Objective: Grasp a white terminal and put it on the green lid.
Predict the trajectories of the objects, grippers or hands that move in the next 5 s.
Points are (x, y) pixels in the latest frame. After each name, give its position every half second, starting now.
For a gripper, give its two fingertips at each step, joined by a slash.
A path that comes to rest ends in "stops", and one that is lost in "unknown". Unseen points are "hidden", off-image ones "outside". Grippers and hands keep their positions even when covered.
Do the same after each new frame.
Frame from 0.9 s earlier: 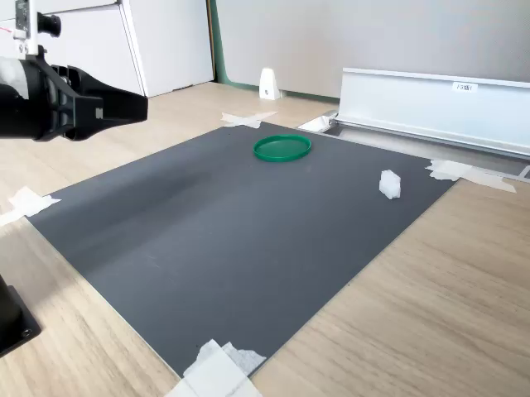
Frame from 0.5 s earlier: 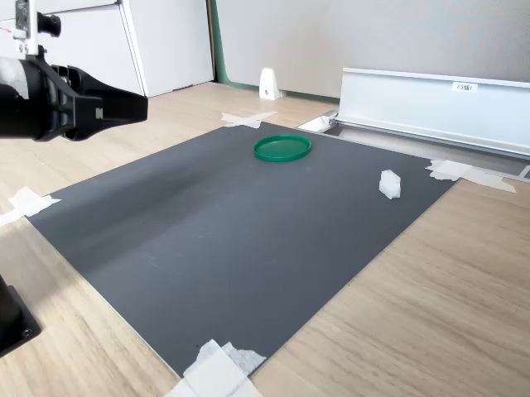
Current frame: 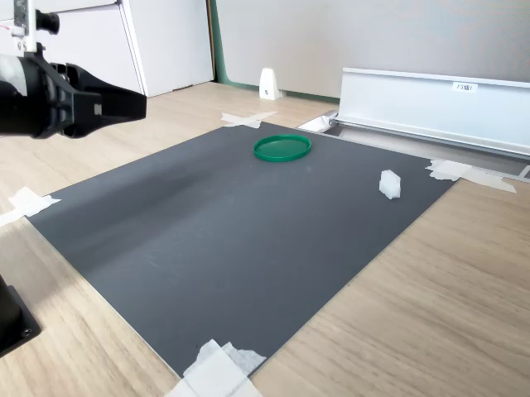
white terminal block: (390, 184) (390, 184) (390, 184) (390, 184) (390, 184) (390, 184) (390, 184) (390, 184) (389, 184) (365, 119) (293, 98)
gripper: (140, 104)/(140, 104) (144, 107)/(144, 107) (211, 54)/(211, 54) (275, 58)/(287, 54) (321, 54)/(401, 26) (352, 116)/(421, 95) (352, 165)/(414, 147) (357, 195)/(417, 178) (374, 192)/(399, 186) (375, 151)/(385, 150) (279, 84)/(287, 83)

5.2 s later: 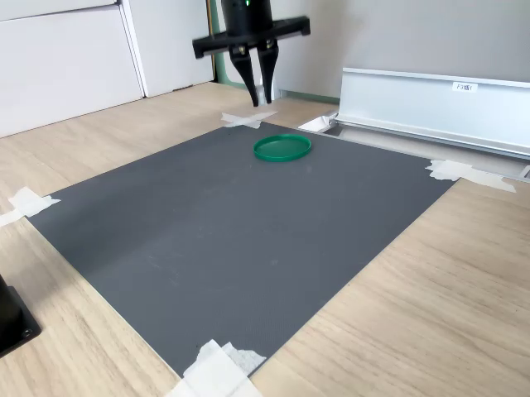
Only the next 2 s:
white terminal block: (261, 95) (273, 123) (280, 141) stops
gripper: (261, 95)/(268, 93) (274, 139)/(280, 137) (259, 142)/(296, 133) outside outside

